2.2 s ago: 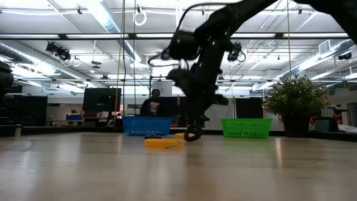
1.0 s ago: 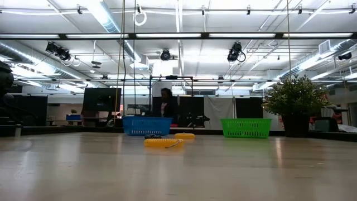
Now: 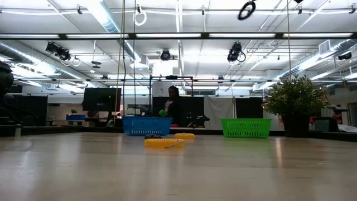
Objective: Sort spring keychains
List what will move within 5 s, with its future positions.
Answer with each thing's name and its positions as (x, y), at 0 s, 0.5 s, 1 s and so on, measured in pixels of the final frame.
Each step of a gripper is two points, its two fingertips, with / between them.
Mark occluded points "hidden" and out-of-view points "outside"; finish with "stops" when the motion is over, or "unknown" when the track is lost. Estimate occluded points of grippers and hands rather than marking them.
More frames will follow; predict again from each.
black spring keychain: (247, 11) (248, 20) (249, 30) (248, 66) (251, 89) (253, 107) (254, 123) hidden hidden hidden hidden
robot's right gripper: outside outside (248, 21)/(248, 21) (246, 57)/(246, 57) (247, 79)/(247, 79) (251, 103)/(251, 103) (251, 113)/(252, 113) (249, 112)/(255, 113) (237, 98)/(245, 99) (237, 47)/(237, 48) (258, 4)/(257, 7)

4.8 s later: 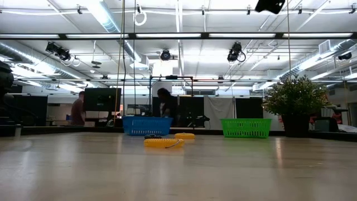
yellow spring keychain: (164, 143) (164, 143) (164, 143) (164, 143) (164, 143) (164, 143) (164, 143) (166, 143) (166, 125) (166, 106) hidden
robot's left gripper: outside outside outside outside (181, 11)/(180, 8) (175, 67)/(170, 56) (163, 117)/(145, 112) (161, 145)/(146, 146) (156, 145)/(154, 145) (158, 106)/(158, 106) outside
robot's right gripper: (256, 11)/(256, 13) outside/(241, 0) outside outside/(212, 2) outside outside stops

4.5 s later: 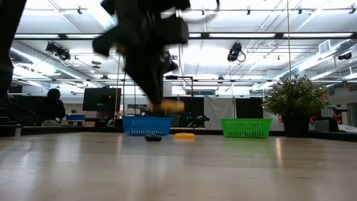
yellow spring keychain: (166, 106) hidden hidden hidden (154, 20) (149, 47) (154, 69) (147, 95) (141, 116) hidden hidden
robot's left gripper: (158, 106)/(158, 106) outside outside outside (158, 16)/(159, 16) (153, 45)/(154, 45) (156, 69)/(156, 69) (144, 102)/(144, 102) (142, 119)/(142, 119) (142, 123)/(144, 123) (142, 118)/(147, 117)

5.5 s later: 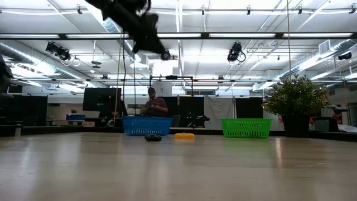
robot's left gripper: (163, 55)/(165, 52) (171, 9)/(171, 8) outside outside (157, 12)/(157, 5) (162, 35)/(161, 29) (158, 60)/(156, 56) (151, 105)/(149, 104) (152, 126)/(150, 126) (155, 138)/(153, 138) (153, 138)/(153, 138)

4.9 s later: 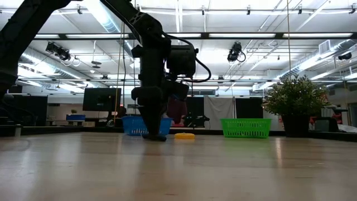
black spring keychain: (154, 137) (152, 114) (166, 39) hidden hidden hidden hidden hidden hidden hidden hidden
robot's left gripper: (154, 138)/(153, 138) (153, 112)/(153, 112) (164, 42)/(164, 42) (170, 4)/(170, 4) outside outside outside outside outside outside outside

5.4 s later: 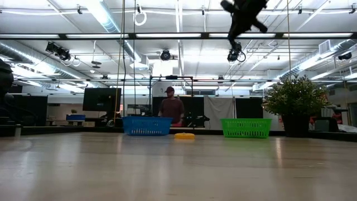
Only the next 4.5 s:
black spring keychain: (233, 41) (233, 69) (233, 97) hidden hidden hidden hidden hidden hidden hidden
robot's right gripper: (227, 37)/(228, 37) (233, 84)/(233, 84) (232, 101)/(237, 102) (232, 100)/(236, 100) (235, 40)/(238, 43) outside (218, 0)/(218, 7) (196, 53)/(196, 57) (195, 104)/(194, 106) (188, 122)/(188, 123)

